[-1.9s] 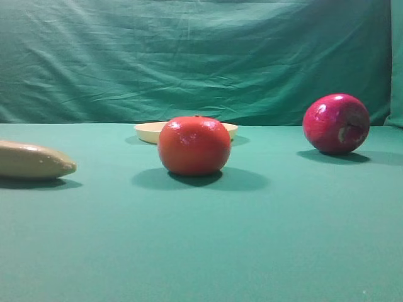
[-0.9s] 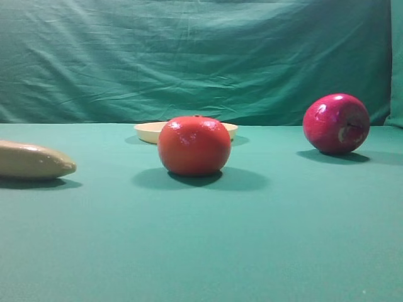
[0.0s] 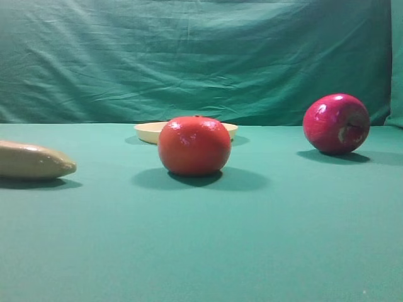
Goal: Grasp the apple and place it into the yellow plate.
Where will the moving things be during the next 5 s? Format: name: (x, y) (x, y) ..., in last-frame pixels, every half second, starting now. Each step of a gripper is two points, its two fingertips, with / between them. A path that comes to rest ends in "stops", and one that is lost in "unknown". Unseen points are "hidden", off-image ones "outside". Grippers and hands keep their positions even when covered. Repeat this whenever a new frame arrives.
dark red apple: (336, 124) (336, 124) (336, 124) (336, 124) (336, 124) (336, 124) (340, 120) (326, 104) (250, 79) (221, 82) (214, 97)
black robot gripper: outside outside outside outside (336, 55)/(395, 56) (315, 97)/(379, 102) (310, 135)/(371, 139) (296, 126)/(343, 129) (225, 98)/(265, 102) (198, 98)/(235, 102) (191, 110)/(228, 114)

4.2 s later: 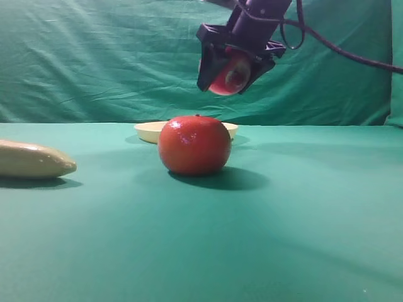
dark red apple: (225, 71) (219, 87) (212, 102) (200, 113) (208, 113) (201, 113) stops
black robot gripper: (202, 89)/(241, 93) (196, 102)/(233, 106) (189, 115)/(225, 118) (186, 113)/(228, 115) (229, 60)/(241, 63) (270, 2)/(278, 6) outside outside outside outside outside

